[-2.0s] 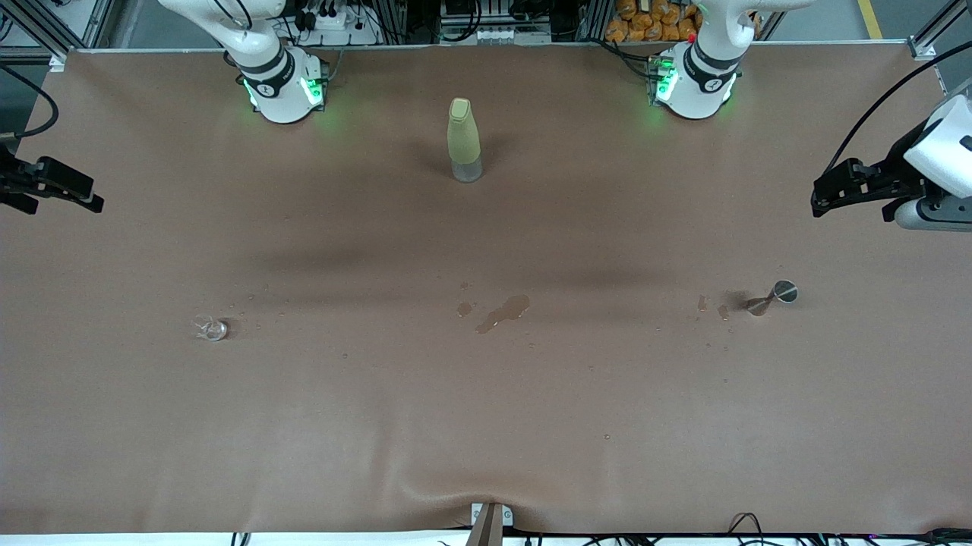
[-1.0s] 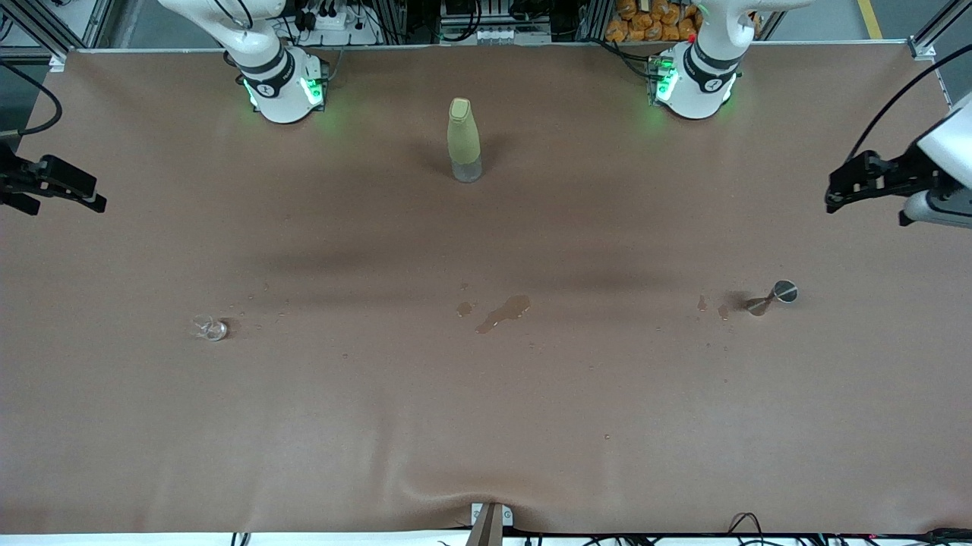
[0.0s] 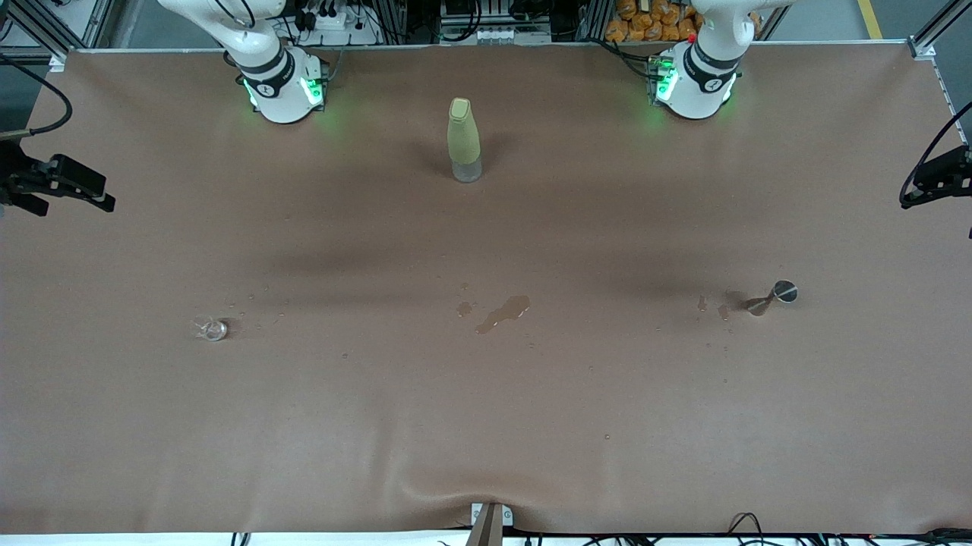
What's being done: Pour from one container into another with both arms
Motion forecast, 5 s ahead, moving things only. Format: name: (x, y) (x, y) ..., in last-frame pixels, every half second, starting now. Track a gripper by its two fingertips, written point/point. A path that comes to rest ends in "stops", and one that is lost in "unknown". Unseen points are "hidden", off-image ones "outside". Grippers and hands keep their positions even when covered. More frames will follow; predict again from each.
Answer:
robot's left gripper: (904, 207)/(966, 234) (905, 215)/(961, 248) (939, 212)/outside (916, 227)/(947, 267) (895, 236)/(913, 278) (859, 256)/(870, 296) (841, 265)/(851, 306) (814, 273)/(823, 313) (795, 276)/(803, 316) (782, 280)/(789, 321) (772, 281)/(781, 322)
robot's right gripper: (57, 212)/(118, 207) (58, 212)/(119, 207) (54, 212)/(116, 207) (42, 212)/(104, 207) (10, 210)/(73, 203) outside/(37, 191) outside/(7, 175) outside outside (37, 279)/(52, 232) (98, 296)/(109, 254)

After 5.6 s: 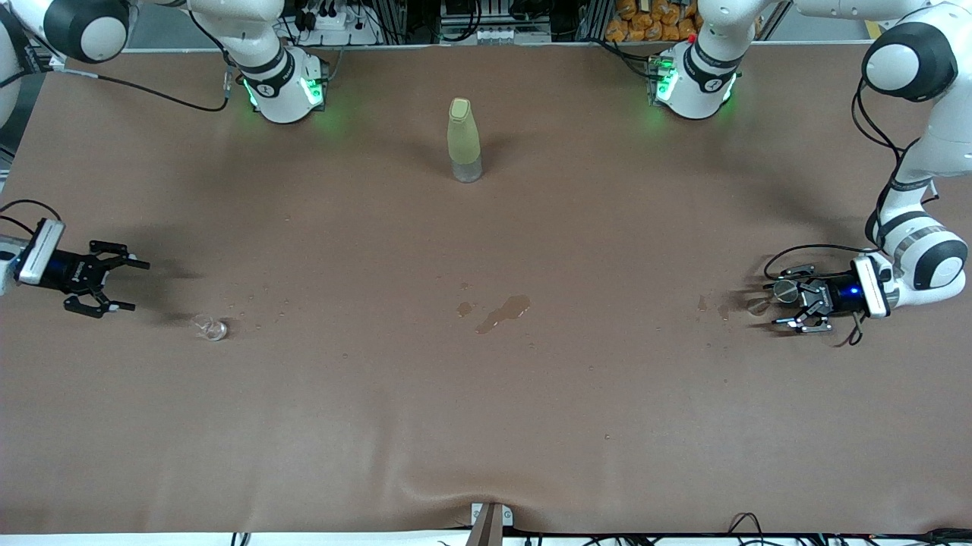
small clear glass cup: (211, 328) (211, 328) (211, 328) (211, 328) (211, 328) (211, 328) (211, 328) (211, 328) (210, 328) (229, 328) (245, 328)
steel double-cone jigger: (773, 297) (773, 298) (773, 299) (774, 299) (776, 303) (778, 310) (780, 316) (760, 332) (727, 353) (648, 356) (574, 355)
robot's left gripper: (767, 289)/(776, 322) (762, 296)/(767, 318) (763, 297)/(768, 317) (764, 295)/(769, 314) (765, 295)/(771, 314) (767, 300)/(769, 310) (770, 309)/(772, 319) (748, 334)/(751, 344) (713, 354)/(716, 364) (652, 365)/(654, 375) (559, 358)/(561, 368)
robot's right gripper: (139, 307)/(152, 269) (172, 312)/(186, 275) (184, 320)/(201, 284) (182, 329)/(203, 294) (184, 336)/(207, 302) (196, 345)/(219, 310) (207, 351)/(229, 317) (214, 355)/(235, 321) (229, 345)/(235, 335) (243, 343)/(247, 336) (276, 341)/(278, 334)

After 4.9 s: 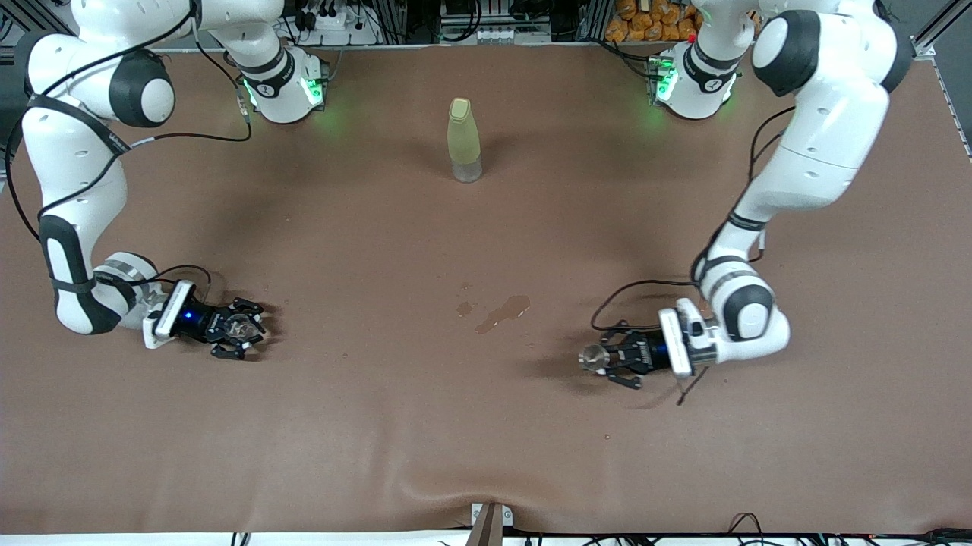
small clear glass cup: (243, 329) (250, 326) (254, 314) (272, 292) (310, 278) (354, 266) (407, 258) (430, 249) (438, 255) (442, 263) (448, 264)
steel double-cone jigger: (591, 358) (528, 347) (478, 333) (457, 318) (446, 307) (439, 300) (440, 300) (442, 301) (445, 301) stops
robot's left gripper: (580, 359)/(582, 369) (507, 351)/(510, 361) (470, 335)/(473, 345) (442, 317)/(445, 327) (436, 310)/(438, 319) (432, 305)/(434, 315) (433, 307)/(435, 316) (434, 307)/(435, 317) (438, 305)/(440, 314) stops
robot's right gripper: (271, 340)/(273, 333) (282, 341)/(283, 333) (289, 322)/(290, 314) (296, 291)/(297, 282) (336, 279)/(337, 271) (395, 276)/(396, 268) (447, 268)/(449, 260) (479, 257)/(481, 249) (478, 267)/(480, 259) (483, 275)/(485, 267) (486, 275)/(488, 267)

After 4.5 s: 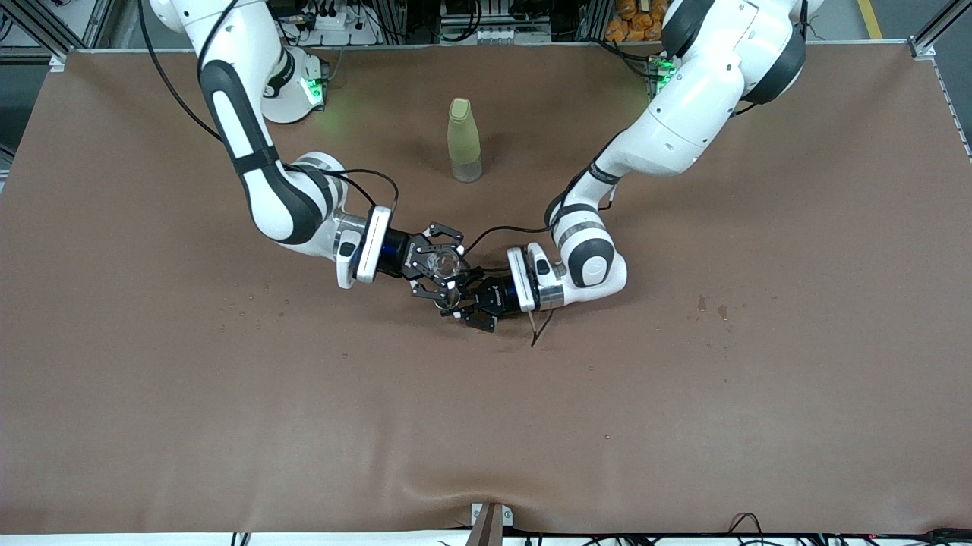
small clear glass cup: (442, 262) (448, 264) (450, 264) (454, 262) (459, 259) (461, 259) (463, 259) stops
steel double-cone jigger: (448, 300) (451, 303) (453, 304) (455, 305) (457, 305) (461, 303) (463, 299) stops
robot's left gripper: (439, 305)/(441, 314) (442, 308)/(444, 318) (444, 309)/(445, 319) (448, 311)/(450, 320) (450, 312)/(452, 321) (455, 308)/(457, 318) (457, 305)/(459, 314) stops
robot's right gripper: (482, 275)/(484, 267) (486, 275)/(488, 267) (489, 272)/(491, 264) (492, 269)/(494, 262) (498, 264)/(499, 257) (500, 262)/(501, 255) (501, 260)/(502, 254) (504, 257)/(505, 251) (504, 257)/(505, 251) (505, 255)/(505, 250) (508, 250)/(508, 245)

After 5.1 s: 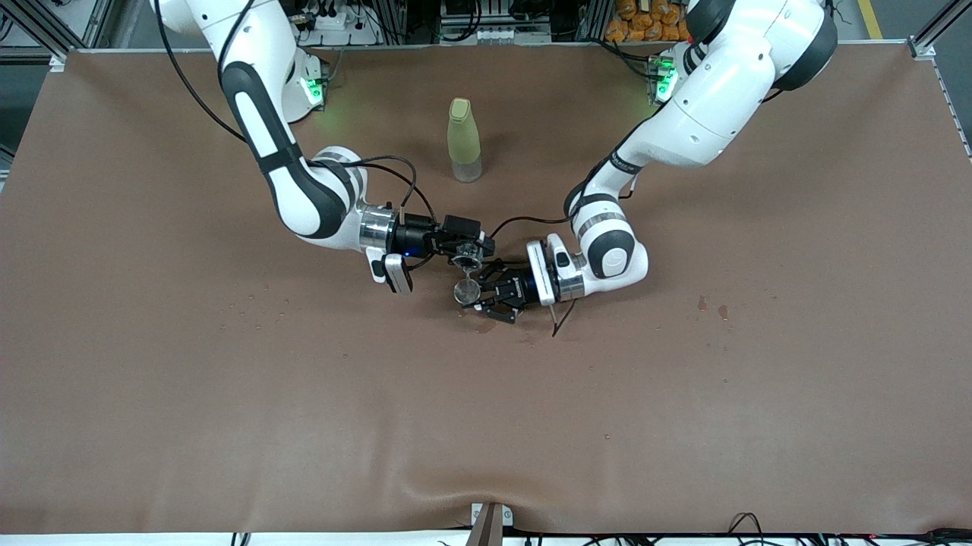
small clear glass cup: (469, 256) (471, 254) (472, 252) (472, 249) (470, 248) (449, 250) (394, 252) (313, 247) (249, 244) (231, 254) (227, 265)
steel double-cone jigger: (468, 293) (469, 290) (471, 288) (471, 284) (471, 280) (477, 280) (507, 298) (566, 320) (668, 310) (767, 286) (785, 282)
robot's left gripper: (460, 297)/(462, 307) (462, 294)/(464, 304) (463, 292)/(465, 301) (465, 288)/(467, 298) (464, 283)/(466, 292) (465, 279)/(467, 289) (494, 303)/(497, 313) (554, 320)/(558, 330) (657, 310)/(660, 320) (763, 284)/(765, 294) (775, 276)/(777, 286)
robot's right gripper: (508, 249)/(508, 245) (509, 247)/(509, 244) (509, 246)/(509, 244) (510, 244)/(510, 243) (511, 237)/(511, 236) (494, 242)/(494, 236) (437, 244)/(435, 236) (354, 244)/(352, 235) (284, 245)/(283, 237) (264, 256)/(264, 249) (258, 271)/(258, 264)

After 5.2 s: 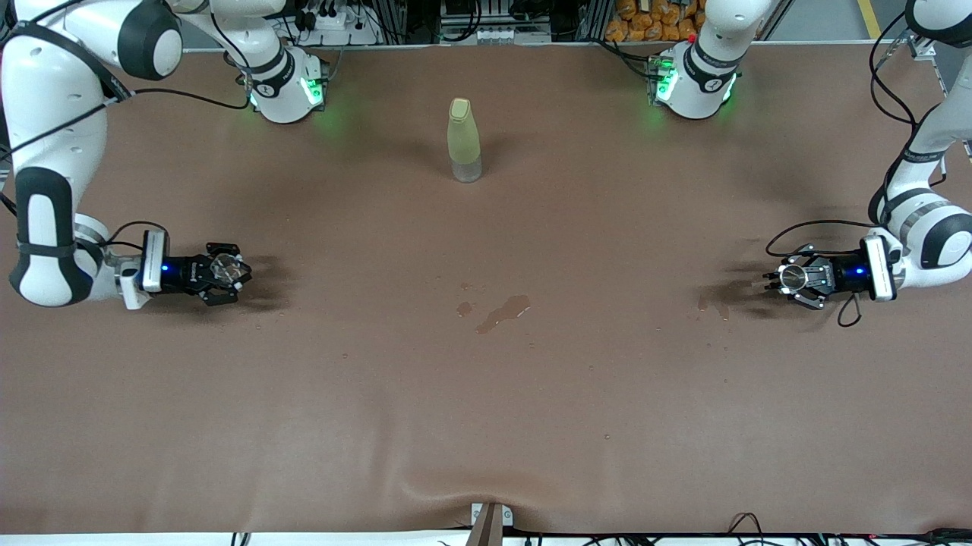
small clear glass cup: (228, 270) (248, 282) (254, 286) (260, 289) stops
robot's left gripper: (767, 277)/(769, 287) (756, 278)/(757, 288) (750, 285)/(751, 294) (755, 290)/(757, 298) (759, 289)/(761, 298) (763, 286)/(767, 300) (769, 283)/(773, 302) (801, 288)/(808, 312) (842, 292)/(847, 317) (865, 303)/(867, 325) (882, 294)/(891, 319)
robot's right gripper: (261, 275)/(261, 269) (280, 287)/(280, 280) (292, 291)/(292, 285) (285, 300)/(286, 280) (273, 310)/(275, 274) (235, 312)/(235, 274) (169, 299)/(174, 260) (84, 261)/(108, 225) (52, 231)/(93, 205) (58, 218)/(107, 200) (65, 213)/(120, 201)

